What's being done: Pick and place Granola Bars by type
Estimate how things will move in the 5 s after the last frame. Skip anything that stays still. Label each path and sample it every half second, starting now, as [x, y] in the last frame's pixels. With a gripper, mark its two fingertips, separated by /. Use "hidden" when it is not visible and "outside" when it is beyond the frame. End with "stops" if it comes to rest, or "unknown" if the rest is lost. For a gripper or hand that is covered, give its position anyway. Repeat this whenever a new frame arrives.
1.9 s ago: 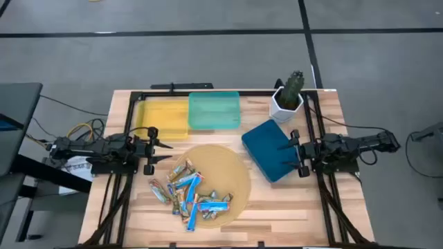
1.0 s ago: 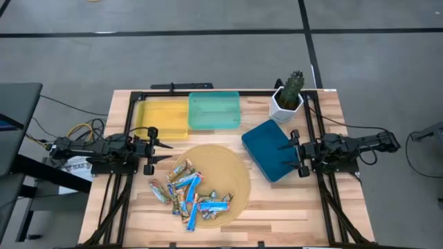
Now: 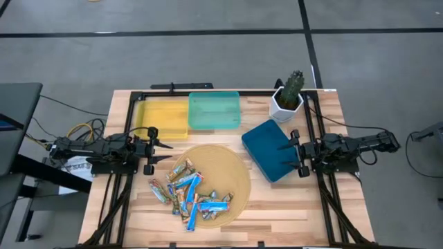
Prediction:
robot's left gripper: [173, 149]/[173, 156] [173, 150]/[172, 156] [177, 149]/[177, 156] [179, 175]/[177, 181] [162, 189]/[158, 194] [162, 188]/[158, 194] [162, 188]/[158, 193] [160, 192]/[159, 194] [159, 194]/[159, 195] [165, 195]/[164, 196] [165, 196]/[165, 197]

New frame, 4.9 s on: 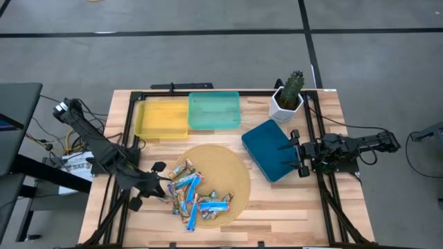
silver granola bar: [160, 191] [160, 189] [179, 155] [173, 126] hidden hidden hidden hidden hidden [150, 119] [150, 119]
robot's left gripper: [166, 196]/[166, 197] [168, 192]/[168, 193] [183, 149]/[184, 150] [178, 118]/[178, 119] [163, 105]/[164, 105] [155, 104]/[156, 105] [151, 110]/[152, 110] [150, 118]/[151, 118] [147, 121]/[148, 121] [144, 119]/[148, 120] [150, 114]/[154, 116]

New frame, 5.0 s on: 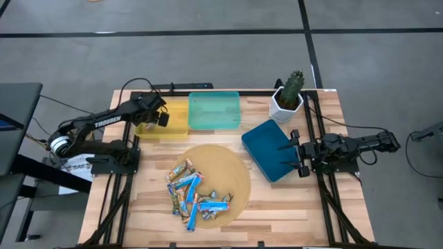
robot's left gripper: [150, 114]/[154, 116] [165, 106]/[169, 108] [180, 118]/[183, 122] [188, 148]/[188, 153] [191, 169]/[191, 174] [199, 174]/[199, 179] [197, 178]/[200, 182] [193, 182]/[197, 185] [194, 183]/[197, 187] stops

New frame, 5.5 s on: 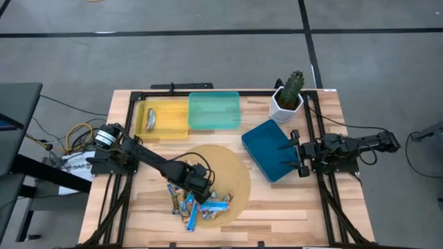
blue granola bar: [193, 189] [195, 189] [201, 183] [207, 163] [204, 151] [199, 133] hidden hidden hidden [157, 120] [157, 121]
robot's left gripper: [195, 186]/[198, 189] [198, 188]/[198, 188] [207, 185]/[207, 186] [212, 158]/[212, 158] [208, 147]/[208, 147] [204, 129]/[204, 129] [180, 108]/[181, 108] [155, 106]/[156, 106] [150, 108]/[151, 108] [156, 116]/[156, 116] [156, 118]/[157, 119]

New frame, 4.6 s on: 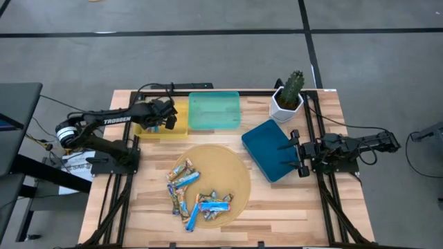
robot's left gripper: [156, 118]/[157, 118] [156, 118]/[157, 119] [155, 118]/[159, 120] [166, 114]/[170, 115] [180, 104]/[184, 107] [190, 110]/[193, 113] [199, 145]/[200, 149] [198, 187]/[198, 192] [192, 183]/[193, 187] [187, 182]/[188, 186] [186, 181]/[187, 185]

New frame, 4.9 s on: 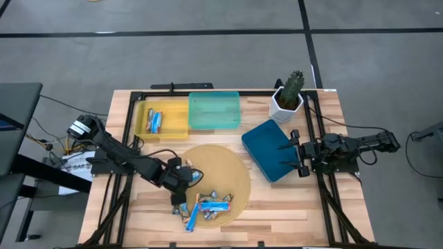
blue granola bar: [186, 180] [186, 180] [187, 180] [197, 179] [212, 172] [222, 161] [222, 143] [218, 121] [208, 110] [193, 110] [177, 110]
robot's left gripper: [187, 181]/[187, 185] [184, 179]/[185, 184] [185, 181]/[185, 182] [193, 181]/[193, 181] [214, 172]/[214, 172] [222, 163]/[222, 163] [221, 142]/[221, 142] [216, 121]/[216, 121] [210, 109]/[210, 110] [191, 104]/[191, 104] [171, 112]/[171, 112]

